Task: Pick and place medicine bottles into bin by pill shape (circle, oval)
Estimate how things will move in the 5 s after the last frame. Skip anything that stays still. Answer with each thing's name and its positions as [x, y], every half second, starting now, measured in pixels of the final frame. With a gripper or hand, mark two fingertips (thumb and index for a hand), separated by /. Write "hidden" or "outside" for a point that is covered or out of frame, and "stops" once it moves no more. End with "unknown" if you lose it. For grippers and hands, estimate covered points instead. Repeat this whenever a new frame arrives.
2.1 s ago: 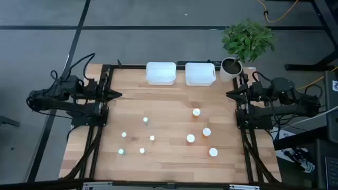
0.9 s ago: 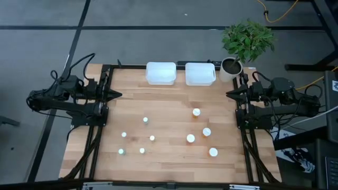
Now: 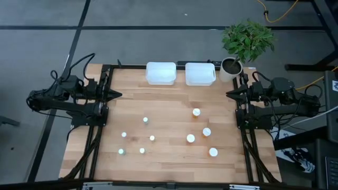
robot's left gripper: [123, 95]/[123, 95] [123, 95]/[123, 95] [123, 95]/[123, 95] [123, 93]/[123, 93] [122, 92]/[122, 92] [124, 88]/[123, 92] [124, 85]/[124, 93] stops
robot's right gripper: [226, 95]/[226, 93] [226, 95]/[226, 93] [226, 93]/[226, 91] [226, 93]/[226, 91] [226, 93]/[226, 91] [227, 96]/[225, 89] [222, 97]/[221, 90] [208, 112]/[208, 107] [205, 117]/[207, 111] [200, 118]/[202, 112] [196, 118]/[199, 111]

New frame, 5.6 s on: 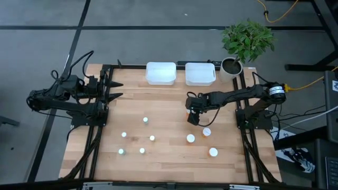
robot's right gripper: [190, 115]/[193, 107] [188, 114]/[192, 107] [188, 113]/[191, 107] [185, 90]/[188, 84] [194, 70]/[199, 66] [197, 73]/[202, 70] [203, 71]/[209, 69] [201, 72]/[206, 68] stops

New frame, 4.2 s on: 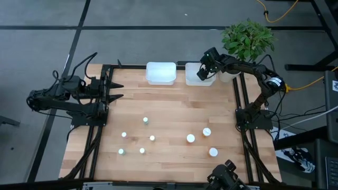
robot's right gripper: [201, 72]/[206, 68] [201, 72]/[206, 67] [201, 73]/[205, 68] [200, 72]/[205, 68] [200, 72]/[205, 67] [200, 72]/[207, 66] [197, 73]/[204, 67] [192, 85]/[198, 77] [202, 112]/[207, 102] [212, 129]/[219, 120] [213, 140]/[220, 131]

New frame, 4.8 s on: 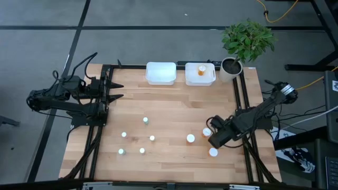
orange pill bottle with white cap: [206, 133] hidden hidden hidden hidden hidden hidden hidden hidden hidden [195, 71]
robot's right gripper: [214, 137]/[222, 129] [211, 141]/[217, 132] [204, 136]/[210, 127] [203, 134]/[209, 126] [202, 126]/[205, 120] [194, 92]/[197, 86] [190, 74]/[195, 70] [192, 73]/[196, 69] [193, 73]/[197, 68] stops

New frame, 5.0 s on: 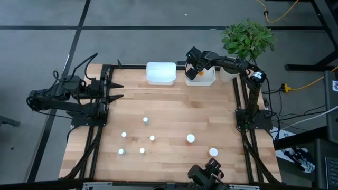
robot's right gripper: [193, 71]/[198, 66] [190, 85]/[194, 79] [206, 112]/[210, 106] [219, 138]/[225, 133] [217, 157]/[224, 153] [211, 154]/[217, 150] [211, 150]/[216, 143] [210, 152]/[216, 146] [209, 153]/[219, 147] [212, 154]/[221, 148] [212, 154]/[221, 148]

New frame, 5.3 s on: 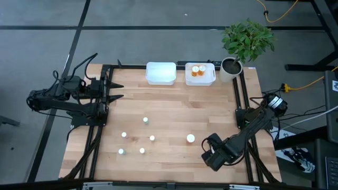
hand on the left: outside outside outside outside outside outside [39, 6]/[36, 6] [59, 8]/[55, 8] outside outside outside
robot's right gripper: [211, 155]/[220, 149] [209, 155]/[218, 150] [208, 156]/[217, 150] [208, 155]/[217, 150] [210, 156]/[217, 152] [207, 141]/[212, 136] [199, 101]/[204, 95] [201, 81]/[206, 77] stops

